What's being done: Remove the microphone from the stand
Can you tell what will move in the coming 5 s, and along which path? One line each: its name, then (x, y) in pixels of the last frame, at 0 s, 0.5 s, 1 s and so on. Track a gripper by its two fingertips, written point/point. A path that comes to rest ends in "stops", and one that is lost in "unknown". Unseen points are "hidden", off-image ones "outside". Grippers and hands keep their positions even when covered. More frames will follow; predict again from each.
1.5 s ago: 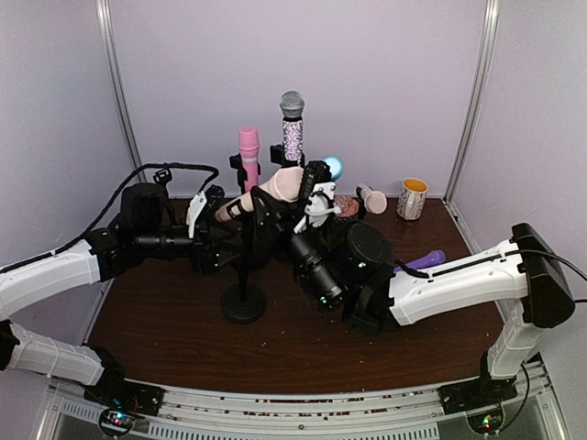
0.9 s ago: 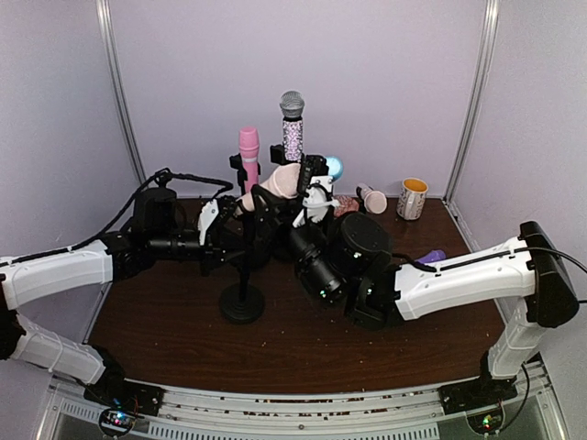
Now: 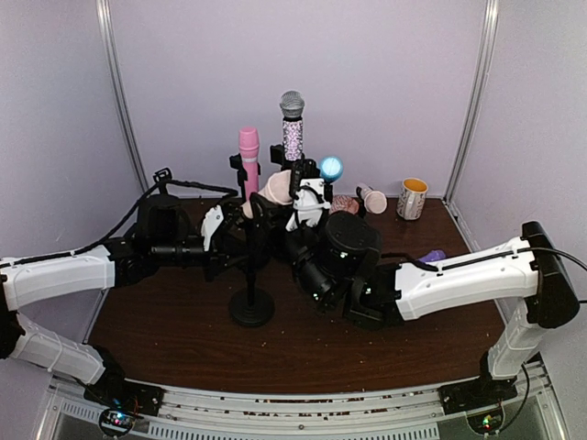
beige microphone: (269, 195) (277, 206) (284, 216) (270, 210) (256, 205) (249, 199) (251, 194) (248, 191) (234, 188) (220, 186) (230, 183)
black microphone stand: (251, 273) (253, 279) (254, 284) (249, 282) (245, 279) (242, 278) (242, 278) (242, 278) (237, 276) stops
left gripper: (255, 246)/(253, 257) (231, 232)/(232, 240) (209, 220)/(212, 225) (213, 224)/(216, 230) (216, 229)/(219, 235) (217, 230)/(220, 237) (215, 229)/(218, 237) (212, 227)/(216, 238) (207, 233)/(213, 246) (216, 233)/(221, 245) (229, 230)/(232, 242)
right gripper: (254, 194)/(271, 191) (266, 205)/(283, 199) (276, 215)/(293, 207) (256, 221)/(277, 213) (237, 227)/(262, 218) (238, 227)/(266, 214) (251, 215)/(279, 200) (238, 200)/(265, 191) (218, 189)/(243, 185) (205, 189)/(230, 185) (216, 184)/(240, 182)

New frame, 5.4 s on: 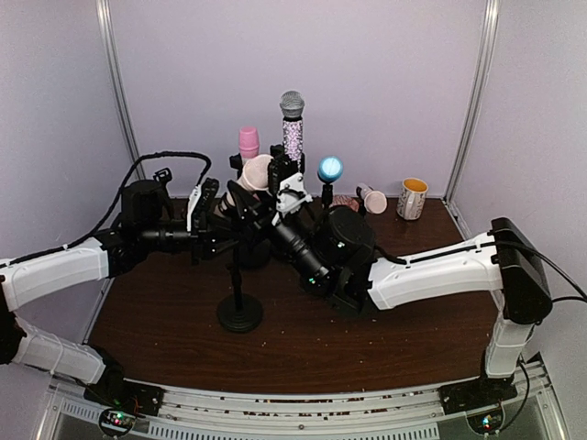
beige microphone: (245, 183) (246, 186) (249, 189) (257, 191) (263, 190) (296, 153) (343, 123) (382, 187) (421, 255) (416, 285) (407, 279)
black microphone stand: (237, 273) (232, 273) (228, 273) (220, 273) (213, 271) (203, 264) (194, 256) (191, 249) (188, 231) (174, 225) (167, 235)
left gripper: (238, 230)/(239, 242) (238, 231)/(238, 242) (238, 233)/(238, 242) (234, 234)/(234, 243) (232, 233)/(232, 242) (218, 221)/(219, 230) (201, 208)/(204, 216) (197, 208)/(199, 215) (186, 194)/(187, 201) (174, 189)/(175, 196) (163, 193)/(167, 202)
right gripper: (230, 183)/(255, 181) (231, 186)/(256, 182) (233, 187)/(257, 184) (240, 190)/(264, 186) (247, 188)/(270, 184) (284, 146)/(306, 141) (335, 110)/(355, 106) (379, 174)/(395, 177) (424, 243)/(435, 243) (419, 282)/(424, 271) (417, 271)/(423, 261)

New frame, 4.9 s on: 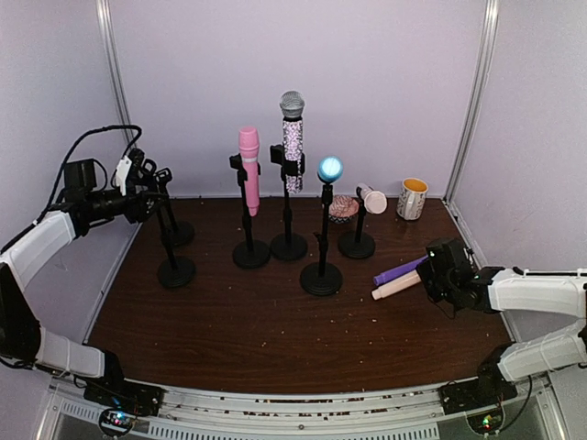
beige microphone: (408, 280) (400, 275) (398, 275) (396, 274) (393, 273) (399, 272) (406, 273) (413, 272) (419, 271) stops
black microphone stand: (167, 233) (165, 243) (166, 249) (166, 251) (166, 251) (166, 251) (163, 251) (159, 250) stops
purple microphone: (411, 267) (408, 265) (402, 257) (395, 250) (389, 246) (388, 245) hidden hidden hidden hidden (388, 245)
left gripper: (165, 192)/(167, 199) (152, 199)/(166, 217) (136, 186)/(152, 206) (136, 195)/(149, 216) (150, 219)/(156, 243) (167, 255)/(164, 275) (175, 262)/(167, 277) (171, 260)/(162, 273) (166, 256)/(157, 267) (159, 233)/(152, 248) (151, 214)/(153, 229)
right gripper: (419, 272)/(425, 262) (409, 268)/(415, 259) (410, 272)/(420, 253) (394, 277)/(403, 257) (364, 283)/(370, 269) (348, 285)/(358, 273) (350, 278)/(359, 264) (353, 267)/(360, 251) (355, 257)/(360, 240) (347, 253)/(346, 242) (357, 198)/(367, 193)

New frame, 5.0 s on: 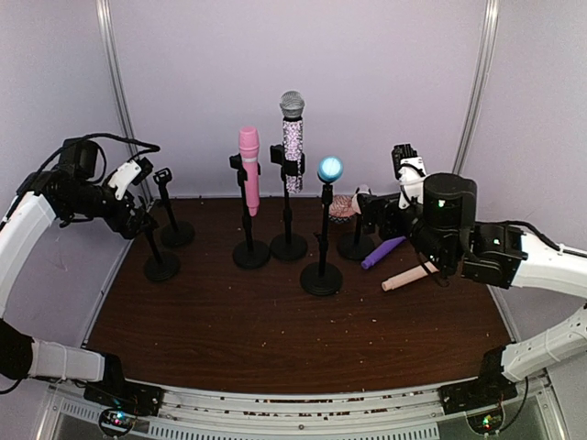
blue microphone: (330, 170) (330, 170) hidden (323, 172) (292, 186) (250, 192) (225, 193) (221, 194) (219, 195) (222, 191) (220, 196)
black microphone stand: (323, 246) (323, 246) (323, 246) (317, 251) (289, 278) (258, 283) (240, 280) (238, 279) (237, 279) (236, 279) (233, 285)
left gripper: (150, 214)/(152, 229) (158, 204)/(165, 225) (157, 203)/(168, 226) (156, 203)/(166, 226) (155, 203)/(164, 228) (154, 203)/(162, 230) (165, 216)/(174, 241) (187, 233)/(197, 255) (220, 223)/(221, 241) (230, 230)/(230, 244) (231, 234)/(231, 246)
right gripper: (359, 198)/(369, 193) (327, 190)/(346, 190) (313, 188)/(336, 182) (312, 181)/(333, 178) (283, 193)/(301, 185) (239, 201)/(258, 192) (214, 201)/(234, 193) (210, 204)/(231, 194) (208, 210)/(232, 198) (215, 214)/(241, 198) (215, 220)/(241, 203)

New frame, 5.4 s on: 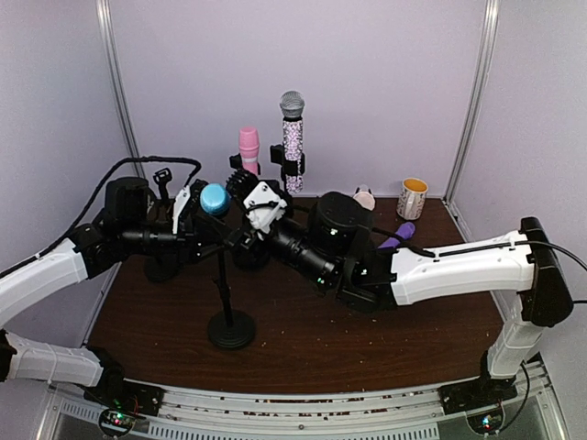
blue microphone: (216, 200) (206, 203) (209, 199) (211, 195) (213, 193) (208, 196) (204, 199) (200, 199) (194, 200) (182, 207) (130, 253)
black microphone stand: (227, 288) (222, 298) (223, 296) (223, 295) (226, 293) (231, 292) (235, 290) (236, 288) (238, 284) (238, 279) (226, 261)
left gripper: (227, 237)/(226, 249) (223, 246)/(221, 257) (225, 243)/(223, 254) (227, 240)/(225, 251) (228, 238)/(227, 248) (228, 235)/(227, 246) (228, 233)/(226, 243) (226, 229)/(224, 240) (225, 224)/(223, 234) (225, 219)/(224, 229) (224, 213)/(225, 222)
right gripper: (201, 216)/(232, 203) (194, 227)/(229, 207) (196, 220)/(230, 200) (198, 213)/(231, 193) (200, 208)/(229, 188) (201, 205)/(215, 186) (197, 205)/(207, 186) (195, 205)/(203, 187) (190, 206)/(196, 187) (179, 212)/(185, 192) (129, 246)/(133, 226)

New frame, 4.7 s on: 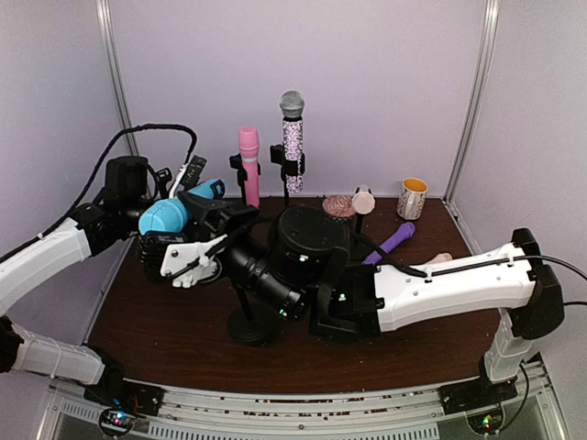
blue microphone: (178, 209) (148, 246) (352, 165) (405, 237) (396, 249) (394, 254) (392, 259) (396, 264) stops
black microphone stand: (238, 277) (222, 256) (220, 256) (221, 255) (218, 270) stops
left gripper: (226, 217)/(225, 227) (222, 211)/(224, 219) (221, 205)/(223, 213) (221, 204)/(222, 214) (213, 213)/(215, 231) (200, 210)/(204, 238) (194, 219)/(200, 246) (196, 239)/(201, 257) (204, 264)/(208, 277) (206, 265)/(210, 277) (202, 261)/(205, 274)
right gripper: (175, 214)/(181, 193) (146, 236)/(151, 220) (345, 157)/(362, 164) (413, 222)/(423, 232) (401, 228)/(413, 240) (396, 231)/(410, 246) (395, 230)/(412, 248) (347, 242)/(363, 263) (262, 275)/(272, 298) (238, 281)/(251, 303) (229, 284)/(242, 304)

